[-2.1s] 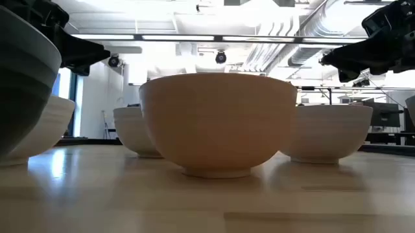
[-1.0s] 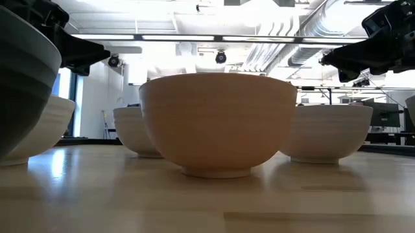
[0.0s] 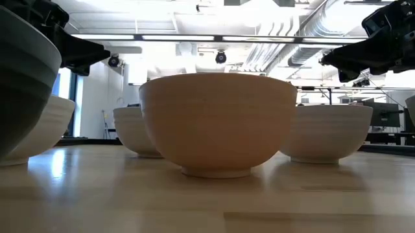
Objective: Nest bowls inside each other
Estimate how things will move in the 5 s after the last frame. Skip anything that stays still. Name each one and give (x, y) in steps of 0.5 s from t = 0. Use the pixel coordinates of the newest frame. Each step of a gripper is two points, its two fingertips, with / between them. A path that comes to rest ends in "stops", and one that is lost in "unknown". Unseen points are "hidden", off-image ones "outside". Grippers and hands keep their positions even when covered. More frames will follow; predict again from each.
robot's left gripper: (109, 54)/(103, 49) (109, 53)/(103, 49) (109, 52)/(103, 48) (109, 46)/(104, 40) (110, 47)/(104, 40) (110, 46)/(106, 40) (110, 46)/(105, 39) (110, 48)/(105, 38) (110, 38)/(105, 28) stops
robot's right gripper: (333, 55)/(325, 59) (333, 55)/(325, 59) (333, 55)/(325, 59) (333, 55)/(325, 59) (331, 47)/(324, 53) (328, 32)/(321, 39) (329, 17)/(323, 26) outside outside (259, 16)/(263, 22) (259, 53)/(266, 56)

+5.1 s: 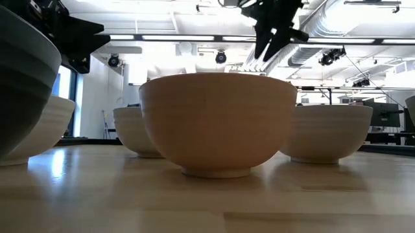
green bowl: hidden hidden hidden hidden hidden hidden hidden hidden hidden (229, 63) (221, 45)
robot's left gripper: (109, 38)/(103, 29) (109, 44)/(104, 36) (110, 46)/(105, 39) (110, 47)/(105, 39) (110, 47)/(105, 39) (111, 50)/(106, 42) (111, 51)/(107, 43) (111, 52)/(107, 45) (111, 53)/(107, 45) (111, 56)/(106, 48) (111, 57)/(107, 49)
robot's right gripper: (258, 59)/(265, 61) (255, 88)/(263, 89) (262, 97)/(270, 98) (257, 115)/(265, 116) (261, 127)/(269, 127) (262, 128)/(263, 128) (260, 128)/(260, 128) (251, 104)/(251, 104) (258, 86)/(258, 86) (256, 80)/(256, 80) (251, 70)/(251, 70)

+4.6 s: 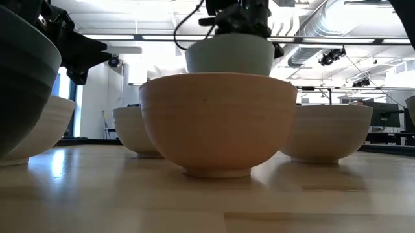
peach bowl: (218, 123) (218, 123) (218, 123) (218, 123) (218, 123) (216, 121) (213, 118) (211, 117) (208, 119) stops
green bowl: (229, 63) (220, 40) (214, 29) (212, 25) (209, 21) (211, 46) (212, 71) (212, 92) (209, 95) stops
robot's left gripper: (111, 56)/(106, 48) (111, 57)/(107, 49) (111, 57)/(107, 49) (111, 57)/(107, 49) (112, 59)/(108, 51) (111, 63)/(108, 55) (111, 63)/(108, 55) (111, 62)/(108, 55) (111, 63)/(108, 55) (108, 94)/(107, 86) (114, 88)/(118, 78)
robot's right gripper: (254, 78)/(254, 78) (250, 66)/(250, 66) (244, 50)/(244, 50) (246, 48)/(246, 48) (251, 52)/(251, 52) (258, 79)/(258, 79) (261, 90)/(261, 90) (261, 107)/(261, 107) (251, 95)/(261, 99) (200, 16)/(210, 24) outside

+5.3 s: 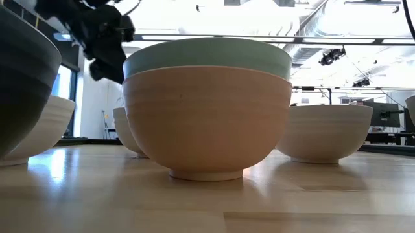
off-white bowl: (155, 131) (155, 131) (155, 131) (155, 131) (155, 131) (154, 130) (154, 126) (159, 98) (179, 33) (190, 21) (201, 9)
robot's left gripper: (131, 85)/(132, 77) (137, 99)/(137, 93) (142, 96)/(142, 90) (130, 111)/(132, 104) (144, 115)/(148, 109) (150, 124)/(152, 122) (150, 123)/(150, 123) (159, 98)/(159, 98) (175, 50)/(175, 50) (184, 56)/(184, 56) (205, 28)/(205, 28)

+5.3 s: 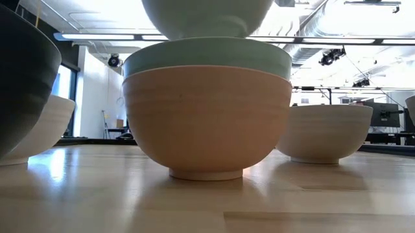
peach bowl: (207, 120) (207, 120) (208, 120) (211, 120) (219, 120) (227, 119) stops
green bowl: (207, 96) (207, 96) (209, 96) (211, 96) (219, 93) (227, 90) stops
off-white bowl: (207, 2) (212, 24) (215, 44) (215, 62) (221, 64) (227, 66) stops
robot's left gripper: (204, 26)/(204, 26) (207, 40)/(207, 40) (208, 65)/(208, 65) (211, 71)/(211, 71) (211, 76)/(211, 76) (221, 82)/(221, 80) (217, 70)/(217, 64) (211, 32)/(212, 26) outside outside outside
robot's right gripper: outside outside outside outside outside outside outside outside (325, 15)/(328, 20) (341, 54)/(347, 59) (341, 82)/(348, 87)

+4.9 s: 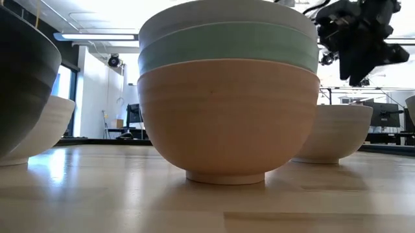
robot's right gripper: (344, 80)/(351, 84) (342, 98)/(351, 103) (337, 107)/(347, 112) (323, 114)/(329, 118) (323, 114)/(328, 117) (325, 113)/(329, 116) (327, 115)/(331, 119) (322, 127)/(326, 130) (331, 126)/(336, 129) (324, 118)/(328, 121) (328, 121)/(328, 121)

